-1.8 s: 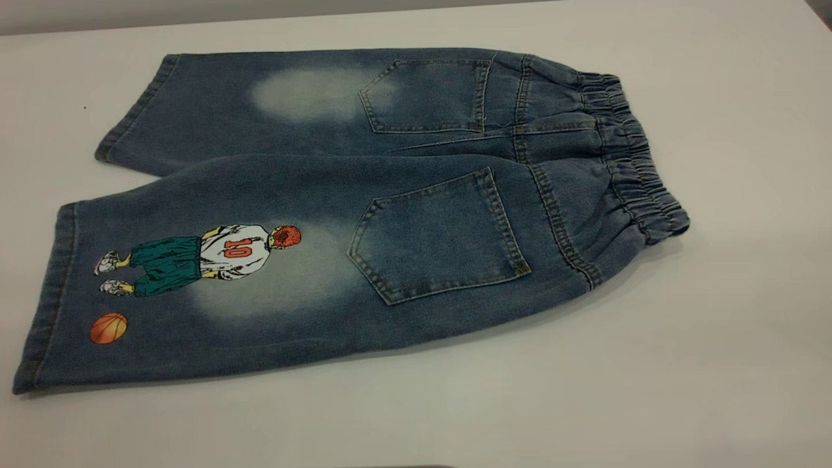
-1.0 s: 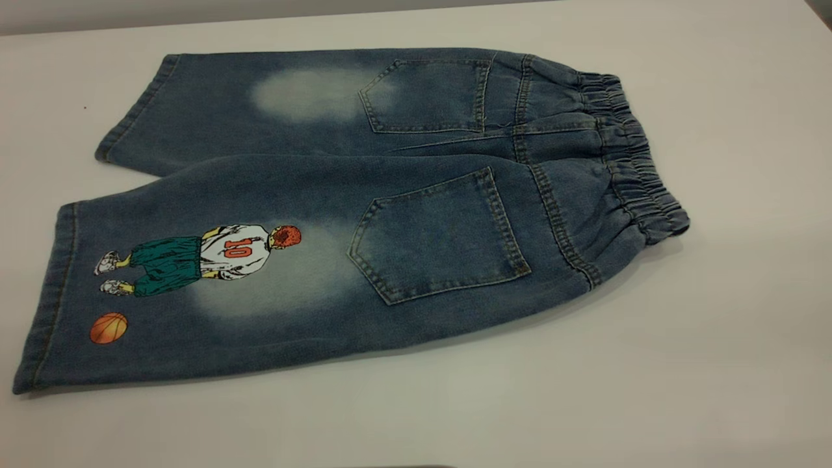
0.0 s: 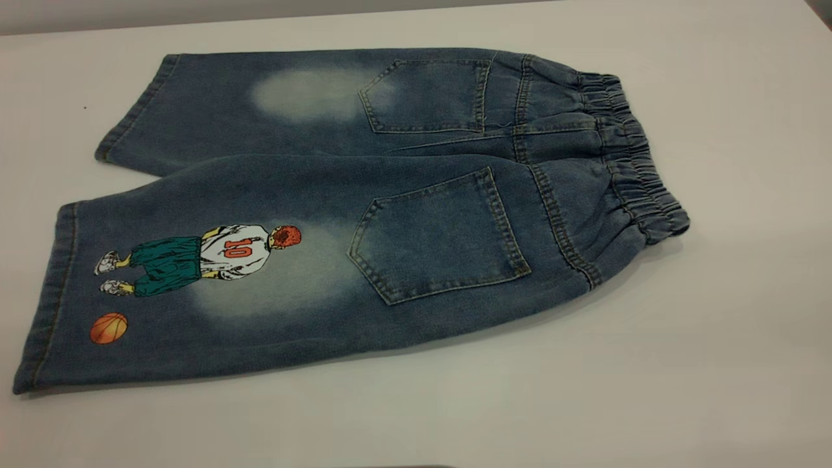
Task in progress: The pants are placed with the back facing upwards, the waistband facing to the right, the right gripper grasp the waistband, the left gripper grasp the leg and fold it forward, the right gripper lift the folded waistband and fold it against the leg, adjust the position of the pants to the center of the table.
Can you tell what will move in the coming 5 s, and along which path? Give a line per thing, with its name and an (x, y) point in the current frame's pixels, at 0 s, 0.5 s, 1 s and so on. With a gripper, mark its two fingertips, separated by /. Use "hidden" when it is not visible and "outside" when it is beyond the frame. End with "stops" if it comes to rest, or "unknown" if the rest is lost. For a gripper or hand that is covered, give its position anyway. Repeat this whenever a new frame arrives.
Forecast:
robot's left gripper: outside outside outside outside outside outside outside outside outside outside/(4, 284) outside/(45, 342)
robot's right gripper: outside outside outside outside (692, 106)/(736, 151) (650, 192)/(690, 230) (627, 209)/(665, 244) (633, 208)/(639, 214) (624, 201)/(626, 204) stops

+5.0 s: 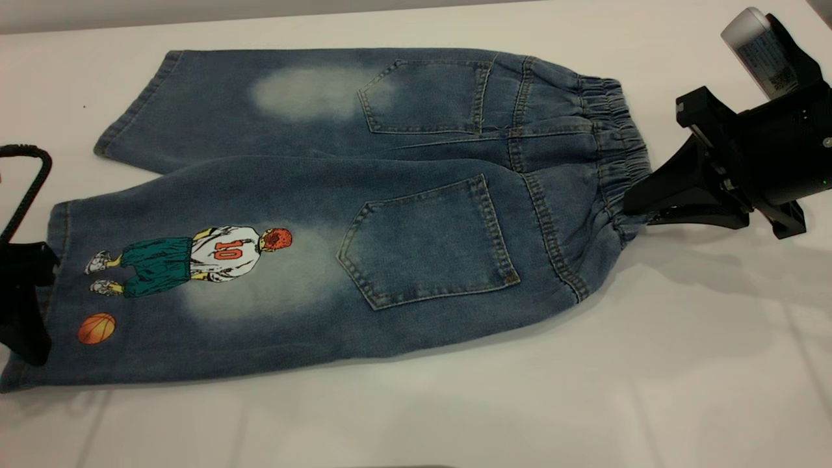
blue denim pants: (338, 212) (338, 212) (336, 212) (333, 212) (318, 171) (312, 141) (323, 106) (336, 85) (346, 81) (365, 85) (370, 86)
robot's left gripper: outside/(45, 342) outside/(59, 355) (20, 357)/(43, 352) (27, 344)/(29, 343) outside (24, 93)/(27, 93) outside (101, 6)/(103, 6) outside outside outside
robot's right gripper: (623, 203)/(625, 205) (622, 203)/(624, 205) (619, 200)/(621, 202) (615, 197)/(617, 200) (621, 119)/(623, 122) (619, 69)/(621, 72) (629, 18)/(631, 21) (613, 10)/(615, 12) (596, 18)/(598, 20) (591, 2)/(611, 27) outside/(661, 11)

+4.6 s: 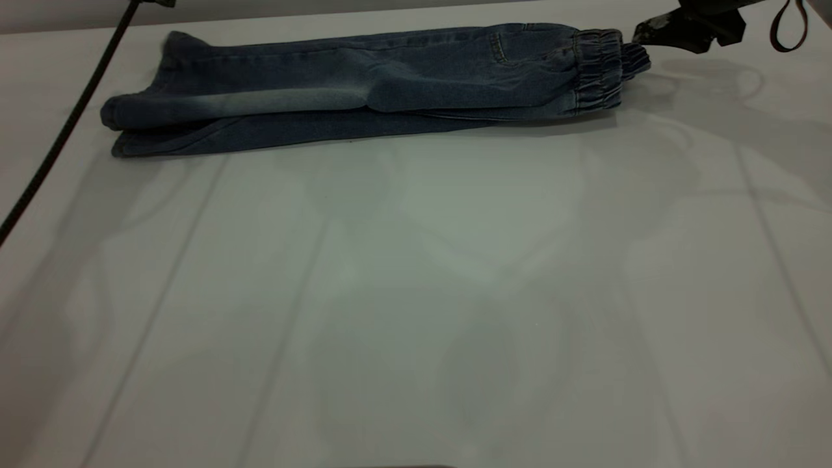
blue denim pants: (370, 86) (370, 86) (370, 86) (370, 86) (368, 86) (355, 80) (367, 78) (374, 78) (355, 79) (336, 80) (330, 83)
robot's left gripper: outside outside (157, 21)/(201, 28) (187, 22)/(230, 29) (209, 22)/(252, 29) (281, 42)/(321, 51) (361, 90)/(399, 100) (374, 58)/(413, 66) (225, 28)/(265, 35) (239, 98)/(276, 105) (276, 95)/(313, 99)
robot's right gripper: outside/(620, 32) outside/(658, 31) (619, 81)/(650, 114) (608, 58)/(640, 82) (563, 73)/(596, 92) (563, 61)/(567, 64) outside outside outside outside outside

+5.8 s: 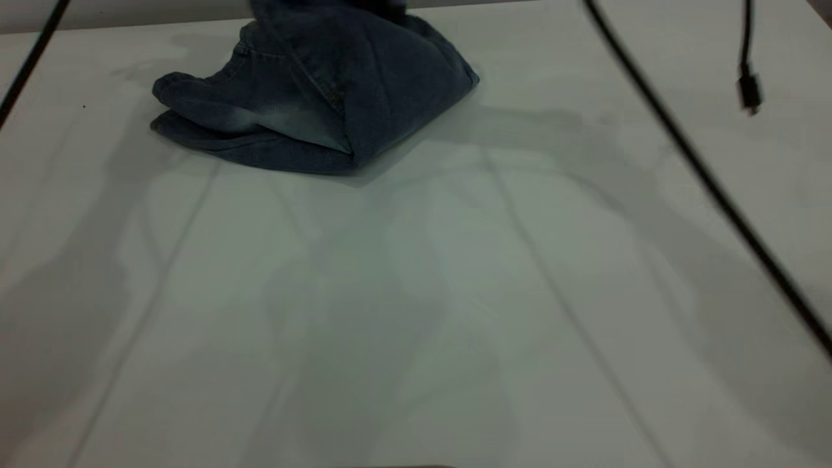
blue denim pants: (322, 87) (309, 99) (307, 100) (304, 101) (313, 102) (336, 104) (386, 110) stops
robot's left gripper: outside outside outside outside (302, 84)/(322, 105) (351, 104)/(381, 121) (419, 87)/(460, 92) outside outside outside outside
robot's right gripper: outside outside (298, 11)/(336, 37) (468, 2)/(511, 13) outside outside outside outside outside outside outside

